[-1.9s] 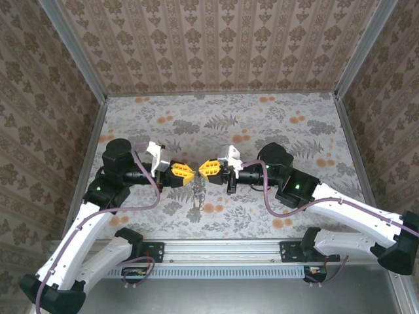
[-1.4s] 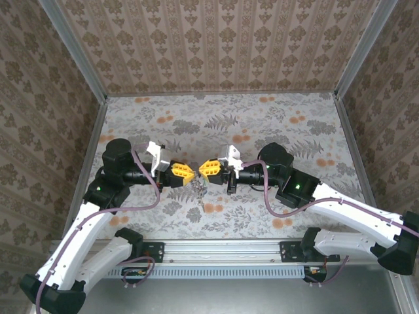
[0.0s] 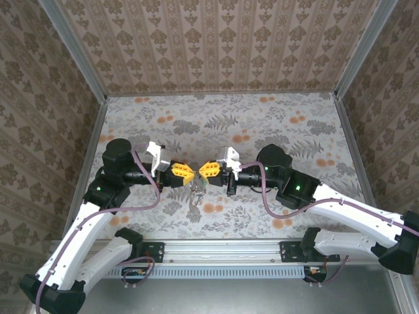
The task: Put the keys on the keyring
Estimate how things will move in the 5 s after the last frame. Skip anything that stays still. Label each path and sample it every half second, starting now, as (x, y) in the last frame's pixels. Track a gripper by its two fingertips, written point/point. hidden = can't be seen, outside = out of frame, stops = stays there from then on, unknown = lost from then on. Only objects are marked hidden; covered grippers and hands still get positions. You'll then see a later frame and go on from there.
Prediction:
key with green tag: (203, 179) (203, 179) (203, 178) (203, 178) (203, 178) (202, 177) (202, 177) (202, 174) (200, 171) stops
key with blue tag: (199, 192) (200, 193) (200, 189) (201, 187) (201, 187) (200, 188) (199, 188) (199, 188) (200, 186) (200, 185) (198, 183)
robot's right gripper: (200, 172)/(200, 172) (201, 172)/(201, 171) (199, 171)/(199, 170) (199, 170)/(199, 169) (199, 170)/(199, 169) (198, 170)/(198, 169) (199, 169)/(199, 168) (199, 166)/(200, 166) stops

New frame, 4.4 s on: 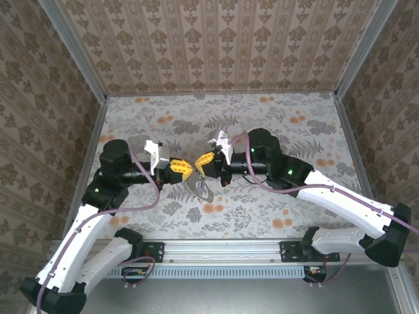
metal keyring plate with rings: (198, 186) (198, 183) (196, 186) (194, 191) (197, 198) (199, 199) (202, 198) (199, 189) (199, 190) (201, 194) (204, 194)
key with green tag: (199, 170) (199, 170) (199, 171) (194, 179) (203, 190) (205, 189) (205, 186) (203, 180) (205, 183) stops
key with blue tag: (200, 185) (198, 183) (196, 186) (194, 187) (201, 199) (202, 198) (204, 195) (200, 187) (201, 191) stops
robot's left gripper: (192, 170)/(192, 170) (191, 170)/(191, 170) (191, 170)/(191, 170) (190, 172)/(190, 172) (194, 179)/(194, 179) (197, 180)/(197, 180) (198, 174)/(197, 181) (193, 168)/(194, 175) (195, 171)/(197, 178) (197, 176)/(197, 176) (198, 176)/(198, 176)
robot's right gripper: (197, 164)/(197, 163) (197, 164)/(198, 164) (198, 166)/(198, 165) (207, 168)/(210, 159) (206, 182)/(208, 167) (202, 183)/(202, 176) (202, 178)/(202, 177) (201, 173)/(201, 172) (201, 175)/(201, 174) stops

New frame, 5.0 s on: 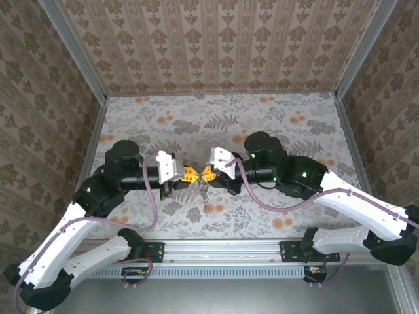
metal keyring plate with rings: (204, 194) (203, 191) (203, 192) (198, 197) (200, 194) (194, 195) (195, 193) (200, 189) (204, 188) (202, 192) (207, 196)
key with blue tag: (204, 191) (206, 193) (208, 192) (208, 192) (202, 197) (198, 197) (198, 195) (202, 190) (206, 187) (206, 191) (209, 193)
robot's left gripper: (198, 176)/(198, 176) (198, 176)/(198, 176) (197, 175)/(197, 175) (197, 176)/(197, 176) (195, 176)/(195, 176) (195, 178)/(195, 178) (195, 178)/(195, 178) (193, 169)/(194, 178) (196, 166)/(198, 175) (200, 166)/(202, 175) (204, 174)/(204, 174)

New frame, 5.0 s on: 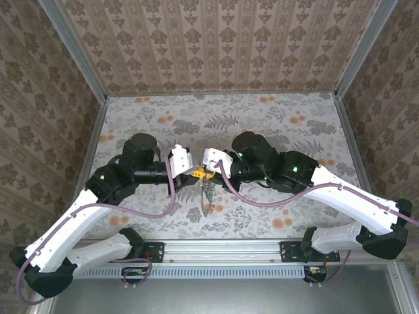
key with blue tag: (209, 193) (209, 194) (206, 194) (207, 197) (206, 195) (206, 196) (201, 196) (208, 192) (207, 195) (206, 192) (210, 192)
robot's left gripper: (204, 174)/(204, 174) (204, 178)/(204, 178) (203, 177)/(203, 177) (204, 178)/(204, 178) (203, 177)/(203, 177) (203, 176)/(203, 176) (202, 177)/(202, 177) (196, 163)/(198, 173) (204, 166)/(206, 176) (206, 177)/(206, 177) (206, 177)/(206, 177)
robot's right gripper: (207, 175)/(207, 174) (206, 179)/(206, 177) (204, 182)/(205, 178) (205, 184)/(205, 180) (205, 183)/(205, 180) (205, 186)/(205, 180) (205, 184)/(205, 180) (209, 177)/(209, 177) (207, 177)/(208, 176) (208, 179)/(209, 176) (207, 181)/(207, 177)

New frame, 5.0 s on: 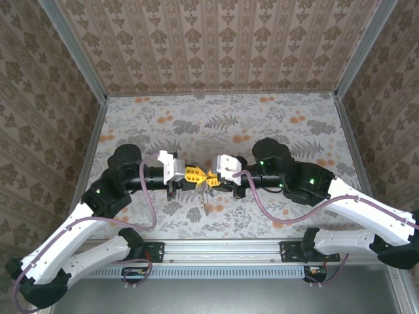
metal keyring plate with rings: (205, 195) (206, 197) (204, 193) (205, 194) (206, 195) (208, 197) (206, 196) (206, 195) (208, 194) (213, 184) (217, 174)
key with green tag: (210, 187) (212, 187) (213, 184) (213, 184) (213, 186) (212, 187) (210, 186) (211, 186) (214, 184) (215, 174) (216, 165)
key with blue tag: (210, 192) (207, 197) (205, 190) (207, 191) (210, 193) (213, 195) (209, 198) (212, 194) (219, 186) (220, 178) (221, 170)
robot's left gripper: (206, 178)/(206, 178) (205, 175)/(205, 176) (203, 169)/(205, 178) (207, 175)/(207, 177) (205, 177)/(205, 177) (205, 177)/(205, 177) (203, 175)/(204, 178) (199, 173)/(200, 184) (205, 182)/(206, 190) (209, 173)/(211, 180) (211, 166)/(214, 173)
robot's right gripper: (207, 181)/(207, 177) (208, 178)/(208, 178) (208, 175)/(208, 175) (209, 179)/(209, 178) (208, 179)/(208, 176) (209, 182)/(209, 180) (210, 182)/(211, 181) (210, 183)/(210, 183) (211, 178)/(211, 177) (212, 168)/(212, 167) (212, 161)/(212, 160)

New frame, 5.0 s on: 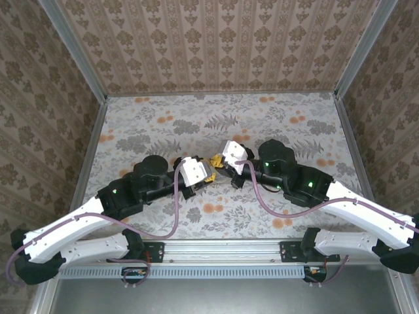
key with green tag: (216, 165) (216, 163) (217, 162) (215, 162) (211, 166) (211, 161) (214, 157) stops
key with blue tag: (221, 170) (222, 170) (222, 169) (218, 169) (214, 177) (215, 173) (217, 170) (215, 172) (215, 173) (217, 169) (218, 166)
robot's left gripper: (211, 166)/(215, 173) (212, 159)/(215, 166) (214, 159)/(214, 159) (209, 159)/(209, 159) (206, 167)/(206, 167) (203, 171)/(203, 171) (200, 162)/(202, 168) (206, 158)/(211, 166) (208, 153)/(213, 160) (208, 151)/(212, 157) (211, 153)/(211, 153)
robot's right gripper: (212, 161)/(212, 160) (213, 157)/(213, 156) (214, 155)/(214, 154) (215, 157)/(215, 156) (211, 159)/(211, 159) (211, 153)/(212, 153) (213, 155)/(213, 154) (213, 152)/(213, 152) stops

